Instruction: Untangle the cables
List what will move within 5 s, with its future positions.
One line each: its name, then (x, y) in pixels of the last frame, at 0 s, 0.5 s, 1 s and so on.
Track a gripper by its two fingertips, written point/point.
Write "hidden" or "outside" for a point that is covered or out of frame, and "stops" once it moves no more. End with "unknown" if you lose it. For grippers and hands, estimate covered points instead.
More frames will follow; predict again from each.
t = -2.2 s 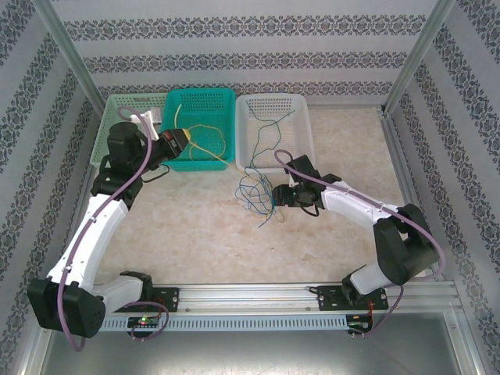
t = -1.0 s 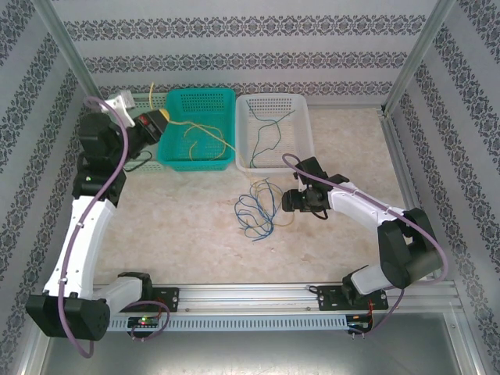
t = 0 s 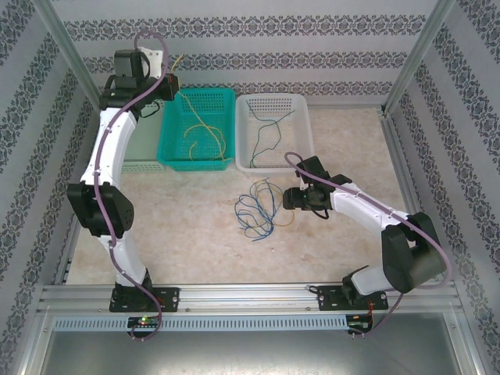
yellow cable: (196, 115) (190, 125) (190, 130) (195, 130) stops
yellow cable: (270, 206) (270, 206) (270, 208) (271, 212) (273, 212) (276, 197) (280, 182) (282, 169) (282, 163) (293, 159) (291, 166)
blue cable: (257, 209) (257, 209) (259, 211) (261, 214) (264, 213) (269, 199) (274, 186) (276, 175) (267, 177) (260, 179) (252, 191)
bundle of blue cables: (256, 214) (256, 214) (258, 216) (260, 219) (264, 219) (270, 207) (276, 194) (279, 184) (268, 187) (259, 191) (249, 199)
robot's left gripper: (176, 82)/(176, 82) (175, 94)/(177, 94) (175, 105)/(197, 106) (178, 107)/(202, 110) (178, 125)/(202, 127) (209, 135)/(231, 142) (260, 162)/(275, 170) (271, 171)/(287, 175) (272, 171)/(277, 171) (264, 178)/(265, 178) (255, 192)/(255, 192)
robot's right gripper: (288, 203)/(306, 203) (288, 202)/(306, 203) (287, 206)/(301, 207) (290, 221)/(302, 221) (300, 220)/(300, 220) (324, 182)/(324, 182) (312, 171)/(312, 171) (300, 161)/(300, 161) (299, 162)/(299, 162) (339, 163)/(340, 163) (340, 169)/(340, 169)

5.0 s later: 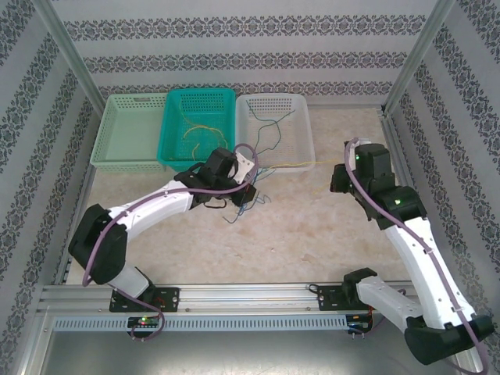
yellow cable: (291, 166) (284, 174) (283, 168) (280, 169) (278, 170) (260, 141) (258, 139) (257, 137) (255, 136) (253, 134) (252, 134)
blue cable: (252, 191) (241, 200) (259, 202) (259, 202) (259, 202) (259, 198) (258, 200) (257, 201) (255, 200) (252, 199) (251, 199)
bundle of blue cables: (249, 199) (237, 207) (260, 210) (259, 209) (258, 207) (259, 202) (259, 203) (258, 203) (255, 203) (249, 203) (247, 203)
robot's left gripper: (254, 192)/(255, 193) (240, 205)/(240, 206) (225, 191)/(240, 210) (230, 158)/(252, 179) (260, 160)/(267, 168) (256, 156)/(256, 156) (255, 155)/(255, 155) (252, 157)/(252, 157) (251, 156)/(251, 156) (248, 153)/(248, 153) (247, 154)/(247, 154)
robot's right gripper: (339, 169)/(340, 169) (320, 183)/(320, 183) (325, 175)/(325, 174) (305, 166)/(305, 166) (301, 165)/(301, 165) (310, 166)/(333, 161) (290, 179)/(307, 186) (272, 171)/(284, 182) (273, 188)/(287, 194) (278, 198)/(296, 201) (283, 208)/(300, 208)

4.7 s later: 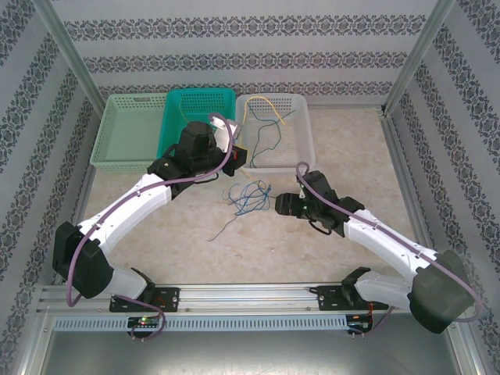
yellow cable: (252, 133) (252, 134) (251, 133) (238, 131) (229, 130) (229, 127) (229, 125) (221, 123) (204, 114) (179, 109) (155, 103)
blue cable: (251, 198) (252, 199) (250, 200) (252, 196) (253, 192) (252, 185) (252, 181) (263, 189) (275, 200) stops
bundle of blue cables: (246, 202) (248, 203) (245, 205) (246, 204) (248, 203) (245, 195) (244, 189) (259, 198) (276, 210) (279, 210) (281, 210)
robot's left gripper: (248, 152)/(248, 152) (247, 155)/(247, 155) (248, 154)/(248, 154) (248, 146)/(248, 146) (237, 142)/(238, 142) (240, 136)/(240, 136) (243, 138)/(244, 138) (236, 133)/(236, 133) (208, 120)/(208, 120) (194, 122)/(194, 122) (162, 113)/(162, 113)
robot's right gripper: (279, 204)/(298, 206) (281, 209)/(299, 208) (267, 209)/(285, 205) (272, 205)/(272, 205) (272, 200)/(290, 199) (263, 186)/(283, 188) (261, 167)/(275, 171) (270, 179)/(274, 179) (284, 204)/(289, 203) (295, 205)/(296, 205) (301, 206)/(301, 206)

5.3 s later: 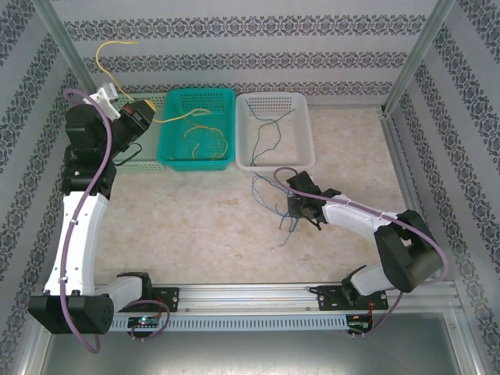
yellow cable: (141, 99) (165, 108) (180, 118) (198, 123) (204, 117) stops
blue cable: (274, 200) (270, 209) (270, 209) (270, 209) (270, 209) (270, 209) (271, 207) (271, 202) (272, 197) (271, 194) (270, 191)
bundle of blue cables: (283, 210) (277, 219) (277, 219) (277, 219) (277, 219) (277, 219) (276, 216) (276, 210) (276, 204) (274, 202) (272, 200)
robot's left gripper: (152, 104)/(152, 104) (163, 103)/(163, 103) (177, 112)/(178, 112) (172, 125)/(188, 117) (163, 126)/(186, 120) (192, 163)/(217, 166) (212, 178)/(236, 185) (210, 176)/(235, 183) (229, 178)/(251, 186) (251, 180)/(269, 186) (257, 177)/(273, 180)
robot's right gripper: (295, 207)/(304, 206) (285, 200)/(305, 199) (287, 199)/(308, 199) (286, 200)/(307, 200) (289, 201)/(309, 201) (287, 206)/(304, 206) (278, 206)/(290, 209) (281, 205)/(282, 205) (277, 189)/(277, 189) (276, 187)/(276, 187) (276, 182)/(276, 182)

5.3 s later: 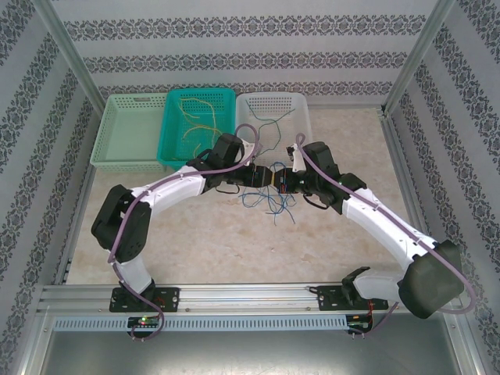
blue cable: (270, 189) (264, 186) (262, 183) (262, 181) (259, 173) (259, 177) (259, 176) (253, 171) (232, 165) (217, 164) (216, 162)
bundle of blue cables: (270, 199) (268, 202) (270, 205) (269, 209) (270, 204) (261, 213) (260, 212) (259, 213) (266, 215) (273, 218) (273, 219)
robot's left gripper: (262, 178)/(272, 179) (264, 176)/(264, 176) (251, 170)/(251, 170) (251, 167)/(251, 167) (246, 157)/(246, 157) (243, 162)/(244, 162) (244, 161)/(244, 161) (242, 159)/(243, 159) (199, 137)/(200, 137) (178, 134)/(178, 134) (176, 136)/(176, 136)
robot's right gripper: (274, 179)/(274, 179) (283, 180)/(283, 180) (312, 195)/(312, 195) (314, 205)/(315, 209) (310, 177)/(319, 185) (281, 180)/(291, 182) (257, 177)/(269, 178) (258, 174)/(258, 174) (299, 187)/(300, 187) (286, 197)/(300, 201) (279, 175)/(295, 180)

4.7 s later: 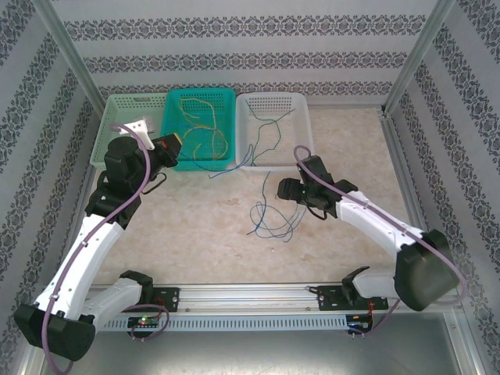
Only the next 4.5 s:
blue cable: (214, 163) (216, 161) (216, 159) (217, 159) (214, 159) (198, 162) (177, 164) (166, 160) (143, 145) (112, 124)
robot's left gripper: (177, 136)/(177, 136) (175, 131)/(176, 131) (178, 132)/(178, 132) (178, 132)/(178, 132) (179, 133)/(179, 133) (146, 129)/(146, 129) (122, 137)/(122, 136) (115, 135)/(115, 135) (103, 129)/(103, 129) (58, 86)/(59, 85)
robot's right gripper: (283, 190)/(302, 194) (268, 176)/(281, 180) (251, 165)/(262, 172) (243, 158)/(252, 166) (238, 152)/(238, 153) (267, 180)/(267, 179) (266, 202)/(266, 202) (249, 203)/(260, 196) (251, 200)/(268, 195) (256, 194)/(273, 190)

